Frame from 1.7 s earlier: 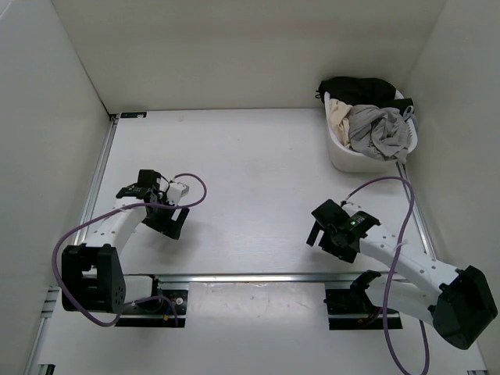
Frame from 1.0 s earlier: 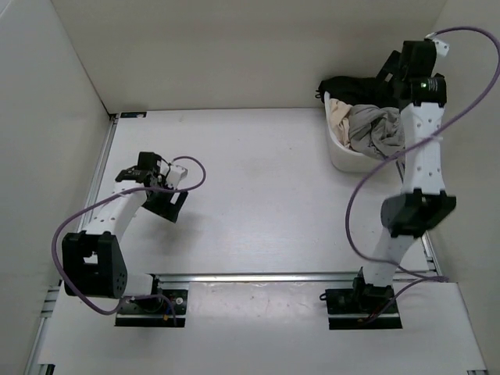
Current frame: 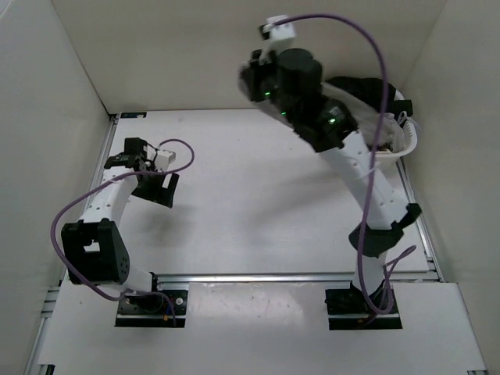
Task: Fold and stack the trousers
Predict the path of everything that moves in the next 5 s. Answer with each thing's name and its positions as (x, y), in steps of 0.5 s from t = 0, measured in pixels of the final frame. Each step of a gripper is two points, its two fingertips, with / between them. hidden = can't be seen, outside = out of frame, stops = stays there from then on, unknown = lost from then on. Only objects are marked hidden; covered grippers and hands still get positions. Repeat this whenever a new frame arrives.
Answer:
grey trousers: (340, 111) (311, 139) (291, 158) (291, 158) (288, 158) (261, 167) (229, 185) (243, 191) (243, 192) (243, 192) (243, 182)
robot's left gripper: (150, 198)/(172, 205) (133, 177)/(156, 182) (136, 183)/(159, 186) (140, 191)/(162, 194) (141, 195)/(162, 198) (135, 188)/(157, 191) (131, 188)/(153, 191) (170, 186)/(187, 196) (196, 188)/(209, 205) (212, 195)/(216, 199) (197, 182)/(198, 183)
robot's right gripper: (249, 72)/(249, 72) (228, 90)/(229, 90) (309, 133)/(335, 140) (345, 134)/(363, 146) (364, 129)/(364, 129) (222, 127)/(222, 127) (266, 149)/(266, 149) (287, 137)/(307, 143) (287, 213)/(295, 214) (286, 204)/(302, 208) (305, 193)/(305, 193)

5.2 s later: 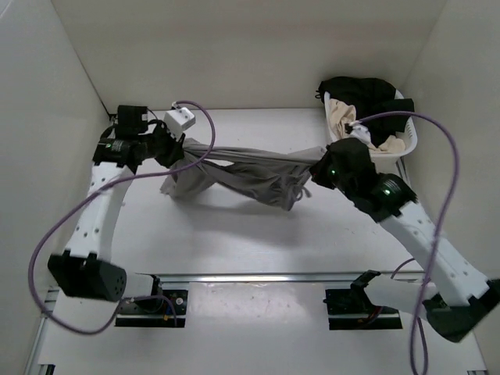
grey trousers: (244, 173) (228, 184) (241, 187) (241, 187) (243, 187) (239, 186) (250, 187) (262, 203) (263, 207) stops
robot's left gripper: (179, 152)/(181, 154) (170, 160)/(172, 162) (149, 160)/(168, 170) (123, 203)/(144, 209) (143, 206)/(158, 210) (119, 204)/(119, 204) (81, 166)/(81, 166) (102, 229)/(112, 232) (89, 225)/(102, 227) (93, 229)/(102, 229) (82, 223)/(100, 225)
robot's right gripper: (314, 169)/(314, 169) (311, 152)/(311, 152) (299, 170)/(323, 173) (310, 204)/(331, 215) (308, 210)/(312, 213) (341, 199)/(341, 199) (379, 181)/(379, 181) (373, 234)/(373, 234) (372, 240)/(372, 240) (376, 241)/(376, 241) (383, 240)/(383, 240)

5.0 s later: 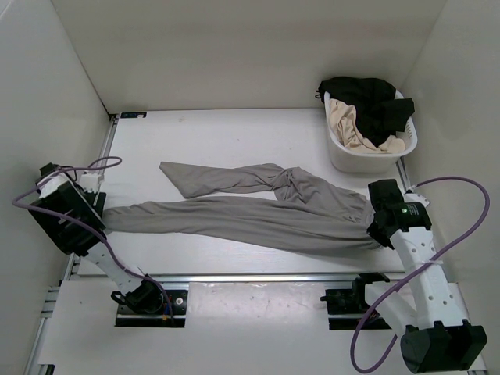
grey trousers: (262, 209) (264, 212) (264, 205) (263, 167) (253, 192) (260, 214) (256, 223) (254, 229) (254, 230) (254, 230) (249, 226)
robot's left gripper: (82, 223)/(100, 225) (92, 225)/(108, 227) (109, 228)/(109, 228) (82, 140)/(82, 140) (96, 189)/(96, 189) (97, 239)/(97, 239) (82, 238)/(83, 238) (84, 244)/(95, 246) (121, 182)/(133, 189) (153, 190)/(164, 198) (151, 179)/(151, 179)
robot's right gripper: (383, 240)/(383, 240) (395, 235)/(395, 235) (396, 235)/(396, 235) (396, 149)/(396, 149) (387, 206)/(387, 206) (381, 255)/(381, 255) (394, 247)/(394, 247) (393, 236)/(402, 261) (366, 226)/(380, 244) (356, 237)/(369, 254) (357, 238)/(370, 257)

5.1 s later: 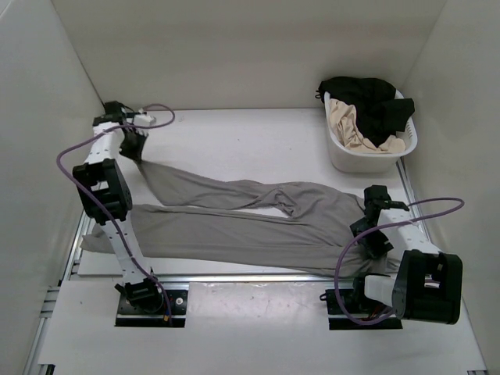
grey trousers: (248, 225) (248, 224) (247, 222) (246, 215) (231, 216) stops
robot's left gripper: (141, 162)/(141, 162) (144, 160)/(144, 160) (132, 160)/(132, 160) (114, 123)/(114, 123) (117, 178)/(117, 178) (128, 203)/(128, 203) (128, 203)/(128, 203) (126, 203)/(129, 204) (112, 174)/(119, 175) (125, 196)/(134, 196) (132, 187)/(135, 187)
robot's right gripper: (358, 238)/(372, 256) (363, 187)/(380, 201) (359, 211)/(372, 221) (381, 196)/(381, 196) (377, 210)/(377, 210) (374, 214)/(385, 226) (372, 203)/(388, 218) (385, 204)/(385, 204) (392, 206)/(392, 206) (393, 211)/(393, 211) (397, 214)/(397, 214)

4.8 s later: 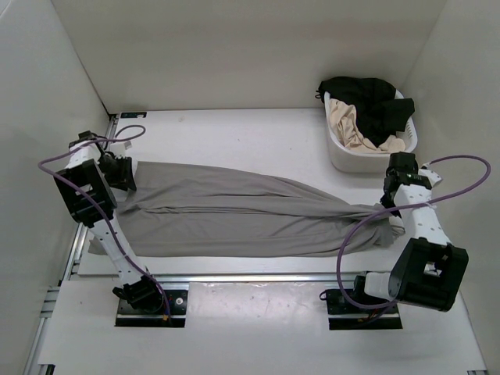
grey trousers: (231, 214) (231, 213) (251, 201) (253, 207) (249, 217) (247, 222) (248, 224) (249, 225) (250, 225) (252, 225) (238, 227)
robot's left gripper: (129, 189)/(136, 188) (135, 187)/(135, 187) (115, 141)/(115, 141) (97, 125)/(97, 125) (90, 205)/(90, 205) (87, 214)/(87, 214) (103, 251)/(105, 251) (94, 245)/(101, 245) (96, 231)/(103, 232) (134, 220)/(140, 221) (136, 222)/(142, 223)
robot's right gripper: (396, 213)/(396, 213) (398, 214)/(398, 214) (416, 178)/(416, 178) (415, 179)/(415, 179) (397, 222)/(397, 222) (402, 233)/(402, 233) (397, 234)/(403, 254) (379, 238)/(387, 261) (390, 237)/(390, 237) (404, 229)/(404, 229) (354, 196)/(354, 196)

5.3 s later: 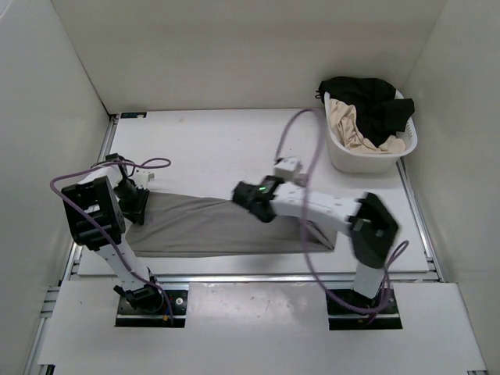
robot's left gripper: (137, 222)/(143, 223) (137, 222)/(143, 223) (139, 205)/(146, 206) (180, 159)/(190, 172) (235, 199)/(243, 209) (228, 221)/(233, 226) (223, 226)/(223, 226) (208, 245)/(213, 249) (221, 207)/(230, 215) (226, 219)/(226, 219) (216, 216)/(225, 221)
robot's right gripper: (295, 194)/(295, 194) (247, 233)/(247, 233) (203, 253)/(228, 245) (291, 217)/(316, 222) (317, 218)/(343, 228) (310, 225)/(334, 235) (309, 237)/(333, 247) (307, 239)/(331, 248) (307, 245)/(328, 252) (315, 251)/(316, 251) (307, 240)/(324, 245)

